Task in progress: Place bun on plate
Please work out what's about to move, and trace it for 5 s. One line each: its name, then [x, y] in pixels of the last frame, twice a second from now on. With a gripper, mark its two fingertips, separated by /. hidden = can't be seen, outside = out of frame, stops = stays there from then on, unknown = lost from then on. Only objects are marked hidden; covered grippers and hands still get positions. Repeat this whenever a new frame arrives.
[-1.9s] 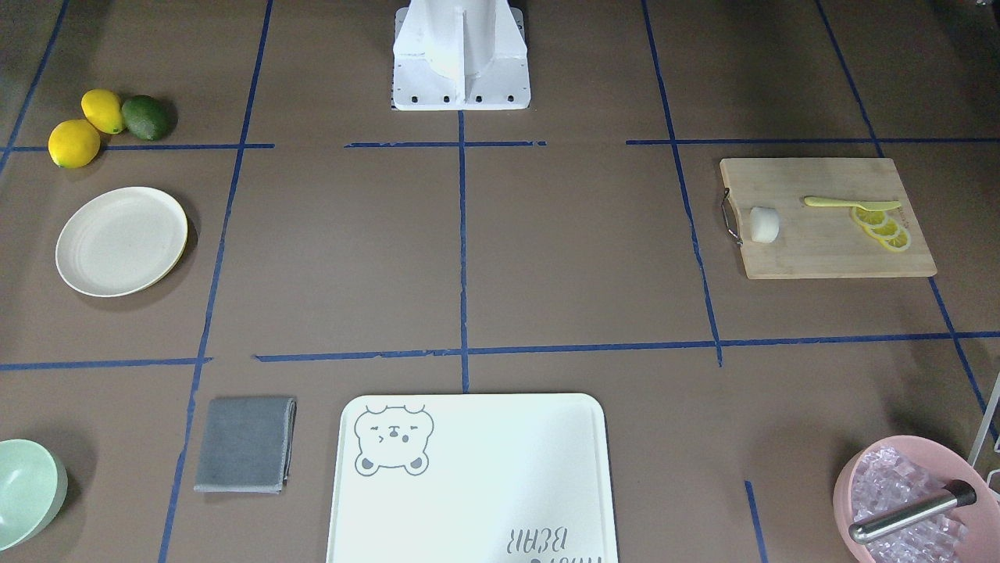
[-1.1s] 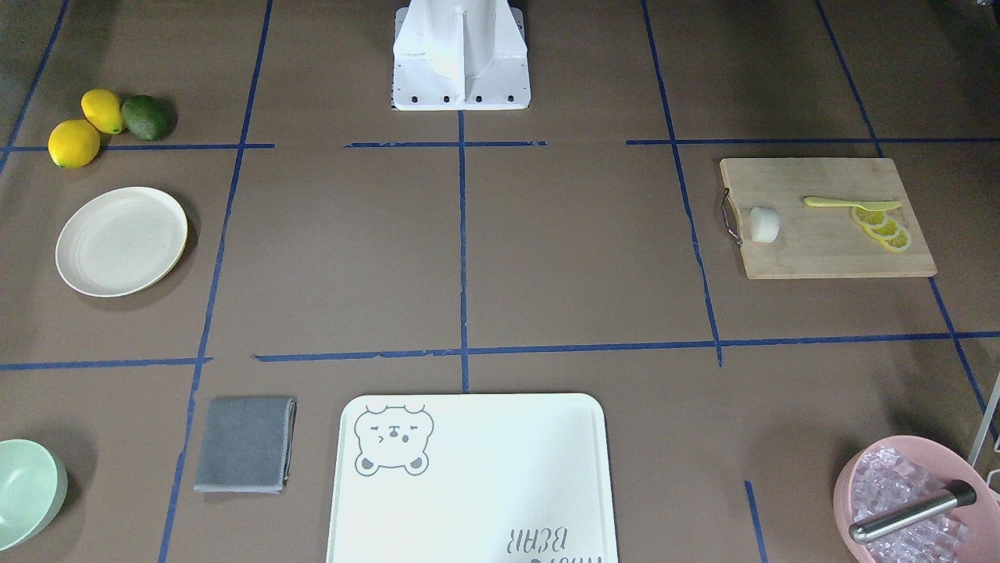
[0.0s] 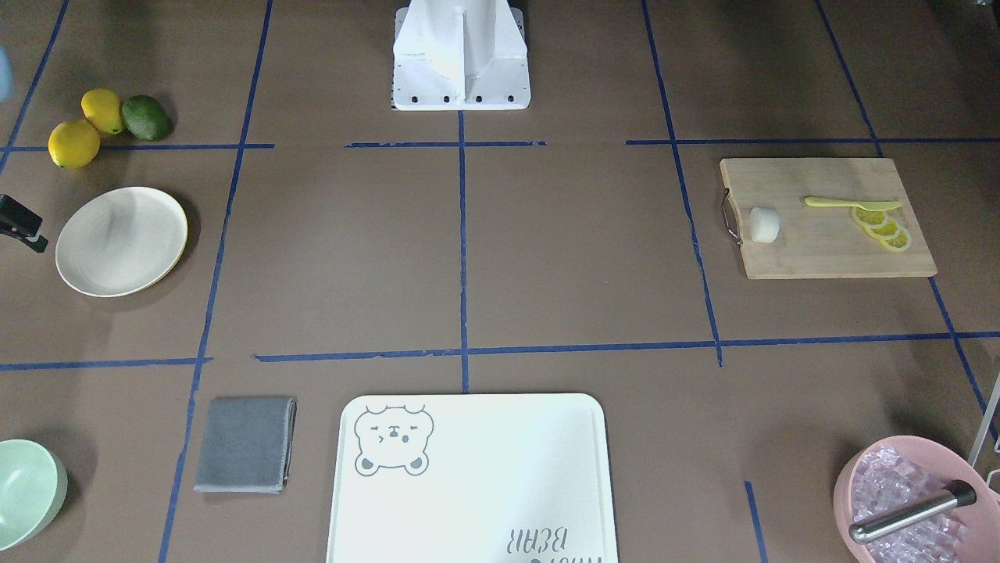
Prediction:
round white plate: [122, 241] [122, 241] [122, 241] [129, 243] [142, 248] [157, 253] [307, 247] [423, 241] [461, 240] stops
robot's left gripper: outside outside outside outside outside outside outside outside outside outside outside/[980, 220]
robot's right gripper: [44, 250]/outside [81, 253]/[25, 251] [89, 249]/[36, 247] [88, 248]/[46, 246] [77, 247]/[71, 246] [98, 244]/[96, 244] [228, 251]/[225, 251] [387, 231]/[385, 231] [411, 232]/[409, 232] [415, 233]/[398, 233] [402, 242]/[356, 242]

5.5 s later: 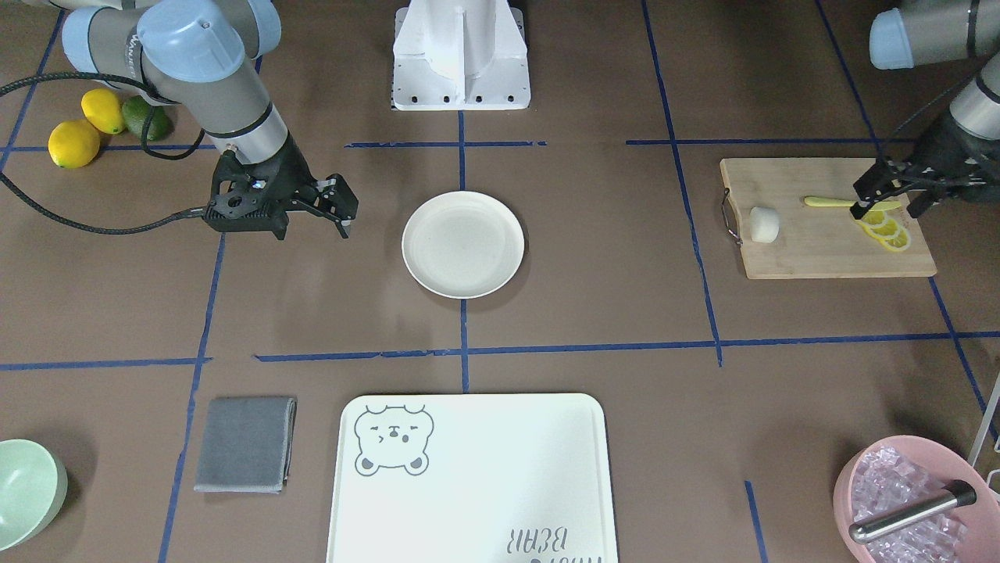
small white bun: [762, 225] [762, 225] [762, 225] [763, 225] [764, 225] [765, 225] [764, 223] [761, 220] [692, 218] [605, 217] [536, 218]
robot's left gripper: [912, 216]/[858, 217] [826, 210]/[776, 213] [796, 212]/[747, 214] [788, 223]/[740, 225] [785, 224]/[741, 226] [778, 226]/[746, 227] [771, 227]/[752, 228] [764, 223]/[751, 223] [737, 215]/[723, 216] [640, 215]/[624, 217] [524, 211]/[509, 213]
robot's right gripper: [347, 234]/[288, 236] [302, 240]/[238, 244] [286, 244]/[221, 246] [283, 243]/[219, 245] [279, 245]/[215, 245] [278, 246]/[214, 246] [278, 246]/[214, 247] [278, 246]/[213, 246] [258, 252]/[192, 252] [151, 264]/[79, 267] outside

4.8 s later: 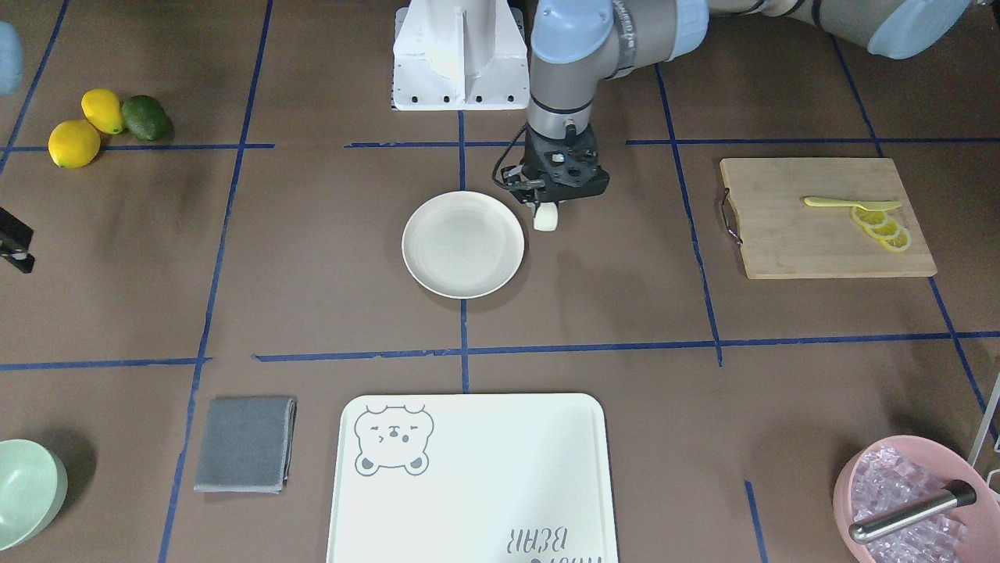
small white bun: [545, 216] [515, 223] [486, 229] [463, 234] stops
robot's left gripper: [554, 212]/[539, 214] [483, 222]/[469, 224] [469, 229]/[455, 231] [476, 232]/[453, 235] [488, 225]/[437, 230] [523, 212]/[465, 216] [641, 209]/[578, 208] [840, 228]/[767, 221] outside/[960, 228] outside outside
robot's right gripper: [29, 268]/outside outside outside outside outside outside outside outside outside outside outside

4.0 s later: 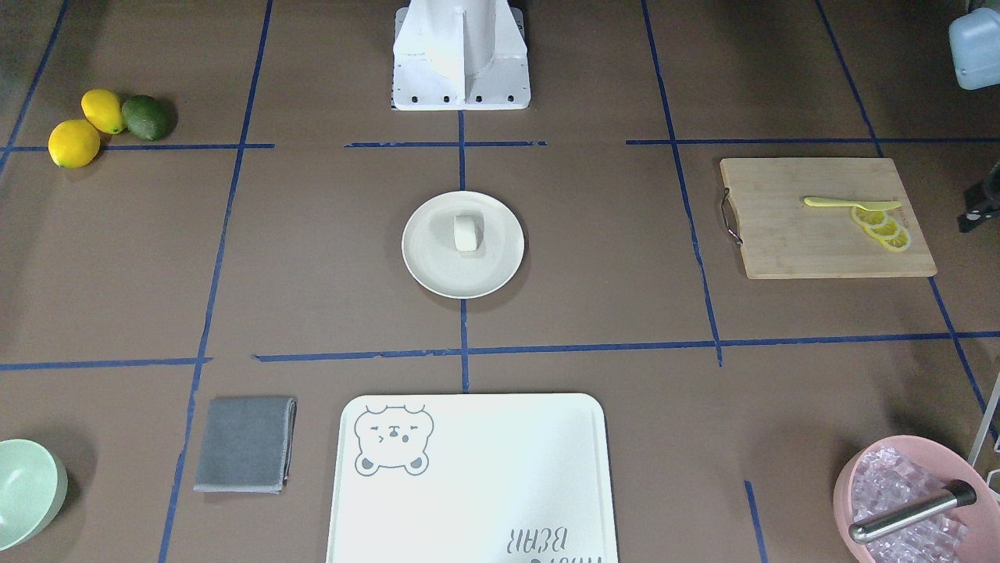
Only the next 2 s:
robot's left gripper: outside/[963, 228] outside outside outside outside

